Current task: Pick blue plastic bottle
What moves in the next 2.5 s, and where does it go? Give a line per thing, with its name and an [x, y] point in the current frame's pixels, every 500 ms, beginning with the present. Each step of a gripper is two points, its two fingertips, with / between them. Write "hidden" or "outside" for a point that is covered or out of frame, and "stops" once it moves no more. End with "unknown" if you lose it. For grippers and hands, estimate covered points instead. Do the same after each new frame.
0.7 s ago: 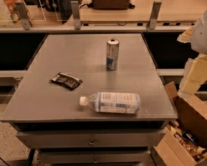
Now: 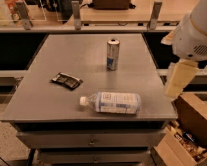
robot gripper: [170, 98]/[162, 41] [150, 108]/[145, 50] [131, 119]/[128, 59] [116, 124]/[115, 69] [113, 118]/[113, 79] [110, 113]/[110, 89]

